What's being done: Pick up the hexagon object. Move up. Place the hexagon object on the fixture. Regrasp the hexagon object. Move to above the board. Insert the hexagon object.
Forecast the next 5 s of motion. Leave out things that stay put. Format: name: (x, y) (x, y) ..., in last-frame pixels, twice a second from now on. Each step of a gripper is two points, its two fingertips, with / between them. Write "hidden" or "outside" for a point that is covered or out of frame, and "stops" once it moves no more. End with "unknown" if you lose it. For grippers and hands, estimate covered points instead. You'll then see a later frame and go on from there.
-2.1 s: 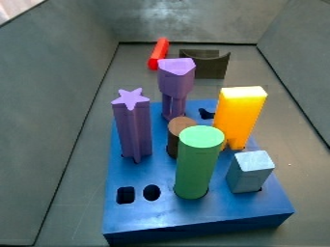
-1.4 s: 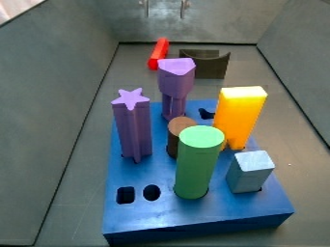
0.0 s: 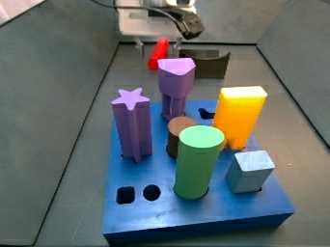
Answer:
red hexagonal peg: (158, 54) (158, 54) (158, 54) (159, 55) (159, 52) (160, 42) (160, 28) (160, 9) (163, 4) (167, 1) (178, 2)
gripper: (173, 61)/(146, 60) (173, 65)/(146, 64) (165, 65)/(153, 65) (165, 66)/(153, 65) (164, 66)/(152, 66) (166, 52)/(153, 52) (167, 40)/(153, 40) (167, 22)/(153, 21) (167, 2)/(152, 2) (176, 7)/(161, 7) (187, 10)/(171, 11)

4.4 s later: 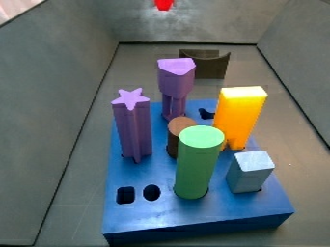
red hexagonal peg: (165, 1) (176, 2) (186, 4) (198, 2) (204, 4) (205, 9) (206, 15) (206, 31) (205, 49) (204, 54) (204, 54)
gripper: (173, 6)/(158, 6) (184, 10)/(169, 10) (193, 12)/(178, 12) (207, 11)/(190, 12) (218, 11)/(201, 12) (221, 10)/(204, 10) (220, 13)/(203, 13) (217, 38)/(201, 37) (221, 54)/(193, 54) (228, 39)/(193, 40) (234, 13)/(196, 14)

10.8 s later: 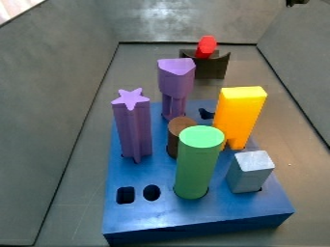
red hexagonal peg: (204, 54) (204, 54) (204, 54) (204, 54) (204, 53) (206, 49) (217, 26) (223, 4) (218, 1) hidden hidden
gripper: outside outside (231, 11)/(194, 11) (228, 32)/(194, 32) (225, 48)/(192, 48) (220, 46)/(205, 45) (230, 26)/(213, 25) (236, 1)/outside outside outside outside

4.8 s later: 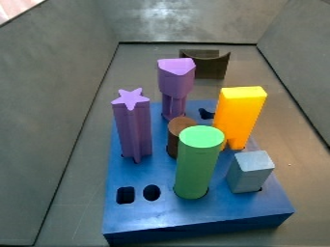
red hexagonal peg: hidden hidden (172, 0) (162, 1) (157, 3) (152, 4) (140, 14) (129, 41) (129, 66) (132, 76) (134, 82)
gripper: outside outside outside outside outside outside outside (140, 14)/(111, 14) (143, 52)/(117, 50) (143, 61)/(118, 58) (145, 62)/(121, 57)

